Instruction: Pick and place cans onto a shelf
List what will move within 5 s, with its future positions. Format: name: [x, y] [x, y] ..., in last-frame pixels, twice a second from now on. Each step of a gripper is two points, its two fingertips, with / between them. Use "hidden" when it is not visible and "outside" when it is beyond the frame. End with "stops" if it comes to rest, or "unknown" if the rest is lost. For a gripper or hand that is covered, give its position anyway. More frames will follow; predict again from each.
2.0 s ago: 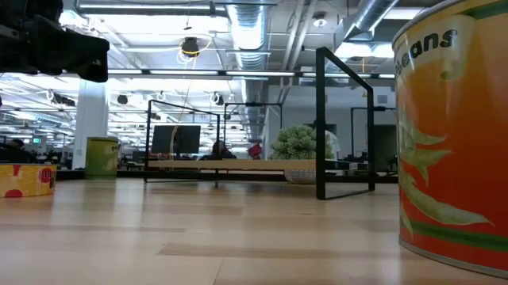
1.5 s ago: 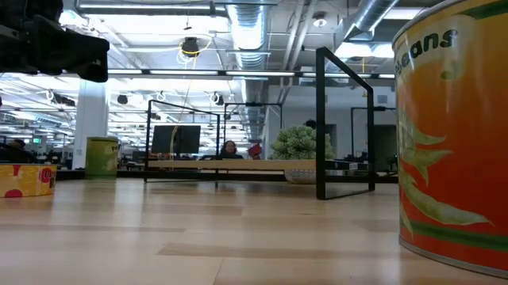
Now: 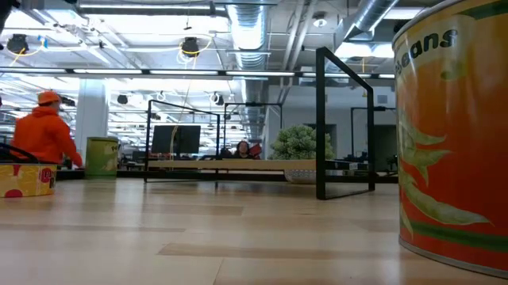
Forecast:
robot's left gripper: outside outside [124, 16]/[124, 16] outside outside outside outside outside [121, 6]/[121, 6] [132, 7]/[132, 7] [115, 63]/[115, 63]
robot's right gripper: [395, 28]/[393, 33] [387, 67]/[385, 71] [388, 98]/[387, 100] [388, 99]/[387, 101] [387, 98]/[386, 98] [386, 69]/[385, 75] outside outside [423, 27]/[427, 28] [407, 54]/[411, 54] [443, 91]/[448, 90]

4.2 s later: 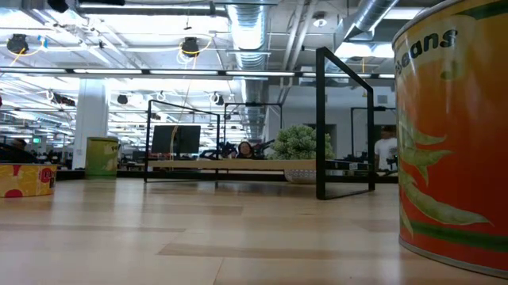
green pears can: [102, 158] [102, 158] [102, 158] [102, 158] [102, 158] [102, 158] [92, 157] [82, 157] [75, 156] stops
robot's left gripper: [126, 2]/[126, 2] [116, 42]/[116, 42] [109, 84]/[109, 84] [106, 117]/[106, 117] [103, 127]/[103, 127] [102, 141]/[102, 141] [83, 138]/[83, 138] [67, 134]/[67, 134] [78, 95]/[78, 95] [47, 112]/[47, 112] [63, 112]/[63, 112]
robot's right gripper: [419, 39]/[423, 41] [426, 74]/[431, 73] [444, 97]/[449, 96] [443, 98]/[448, 97] [451, 123]/[456, 122] [441, 123]/[446, 122] [438, 118]/[442, 117] [438, 115]/[443, 114] stops

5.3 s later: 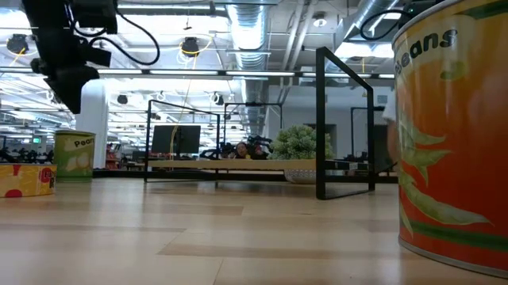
green pears can: [75, 156] [75, 156] [75, 156] [75, 156] [77, 156] [84, 155] [120, 154] [130, 153] stops
robot's left gripper: [78, 113]/[78, 113] [74, 116]/[74, 116] [73, 117]/[73, 117] [73, 121]/[73, 121] [77, 137]/[77, 137] [84, 135]/[84, 135] [124, 104]/[124, 104] [63, 98]/[63, 98] [84, 92]/[84, 92] [93, 82]/[93, 82] [90, 83]/[90, 83]
robot's right gripper: [433, 113]/[437, 113] [433, 113]/[437, 113] [432, 113]/[436, 113] [432, 113]/[436, 113] [432, 113]/[436, 113] [432, 113]/[436, 113] [432, 113]/[436, 113] [445, 115]/[449, 114] [428, 141]/[433, 141] [424, 162]/[429, 161] [415, 165]/[428, 162]

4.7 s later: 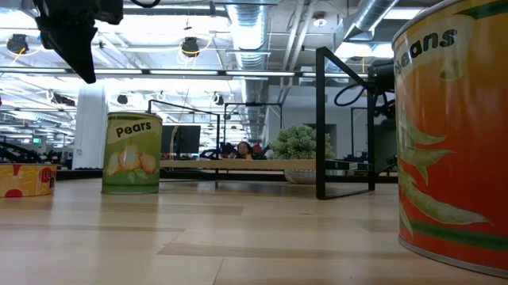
small green pineapple can: hidden hidden hidden [352, 83] [305, 79] [283, 108] [281, 134] [286, 141] [288, 144] stops
robot's left gripper: [92, 83]/[92, 83] [90, 83]/[90, 83] [92, 83]/[92, 83] [97, 82]/[97, 82] [102, 81]/[102, 81] [104, 80]/[104, 80] [104, 80]/[104, 80] [106, 79]/[106, 79] [101, 81]/[101, 81] [34, 78]/[33, 75] outside
robot's right gripper: [417, 164]/[425, 162] [418, 172]/[432, 168] [426, 167]/[427, 167] [366, 82]/[366, 82] [292, 65]/[292, 65] [274, 93]/[274, 94] [276, 127]/[276, 127] [280, 127]/[283, 128] [267, 60]/[269, 63] [348, 13]/[351, 14] [380, 40]/[383, 40]

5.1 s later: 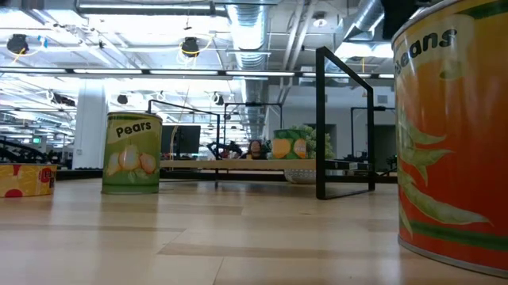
blue tomatoes can: hidden hidden hidden hidden hidden [80, 144] [120, 147] stops
robot's left gripper: outside outside outside outside outside [86, 60]/[86, 60] outside [28, 30]/[28, 30] [32, 16]/[32, 16] outside outside
robot's right gripper: [383, 43]/[386, 43] [384, 35]/[386, 35] [386, 28]/[388, 29] [393, 19]/[394, 21] [398, 15]/[399, 17] [398, 15]/[399, 17] [416, 15]/[415, 20] [500, 44]/[489, 53] outside outside outside

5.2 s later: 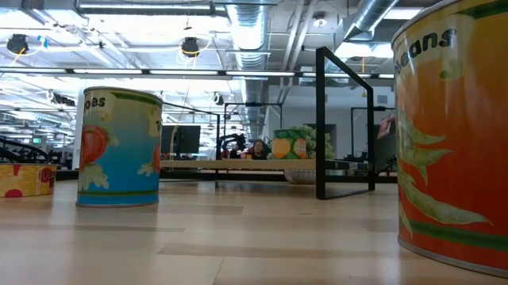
small orange patterned can: hidden hidden hidden hidden hidden [255, 85] [255, 120] [259, 131] [263, 135] stops
robot's right gripper: outside outside outside outside [270, 38]/[270, 39] [268, 87]/[268, 88] [270, 111]/[270, 112] [270, 128]/[270, 129] [273, 130]/[274, 130] stops

